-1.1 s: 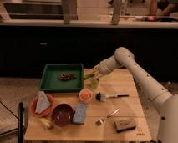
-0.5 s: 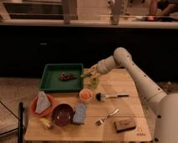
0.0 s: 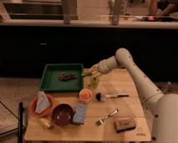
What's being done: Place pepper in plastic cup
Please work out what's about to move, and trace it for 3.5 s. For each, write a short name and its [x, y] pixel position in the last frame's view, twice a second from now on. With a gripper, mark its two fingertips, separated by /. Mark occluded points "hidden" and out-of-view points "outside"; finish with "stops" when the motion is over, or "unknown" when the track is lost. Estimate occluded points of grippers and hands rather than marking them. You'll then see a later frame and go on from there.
green pepper: [87, 75] [88, 74] [89, 74] [89, 74] [88, 75] [88, 77] [88, 79] [89, 80]
robot's right gripper: [91, 76]/[91, 74] [92, 76]/[92, 74] [93, 76]/[93, 74] [92, 77]/[92, 75] [92, 80]/[91, 73] [93, 84]/[92, 68] stops

